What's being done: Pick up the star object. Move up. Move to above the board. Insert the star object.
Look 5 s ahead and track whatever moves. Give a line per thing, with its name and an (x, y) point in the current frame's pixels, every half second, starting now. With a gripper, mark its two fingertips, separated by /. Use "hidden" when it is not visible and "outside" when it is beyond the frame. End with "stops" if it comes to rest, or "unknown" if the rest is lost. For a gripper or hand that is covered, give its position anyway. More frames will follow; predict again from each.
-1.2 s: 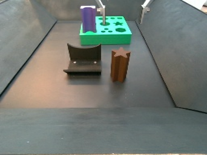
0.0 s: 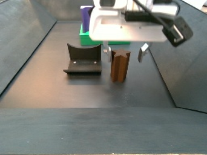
brown star peg: (120, 65) (125, 66) (126, 66) (127, 54) (129, 41) (130, 29) (133, 11) (135, 3) hidden hidden hidden
gripper: (111, 60)/(137, 60) (119, 63)/(131, 63) (120, 63)/(132, 63) (119, 58)/(131, 58) (121, 44)/(134, 45) (123, 26)/(137, 27) (127, 2)/(143, 4) outside outside outside outside

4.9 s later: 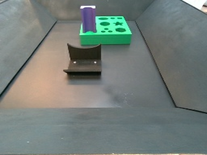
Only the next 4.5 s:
brown star peg: hidden hidden hidden hidden (123, 1) (122, 3) (119, 8) (119, 12) (119, 14) (120, 16)
gripper: outside outside outside outside outside outside (117, 4)/(124, 5) (117, 8)/(123, 9) (117, 10)/(122, 11) (118, 14)/(124, 15)

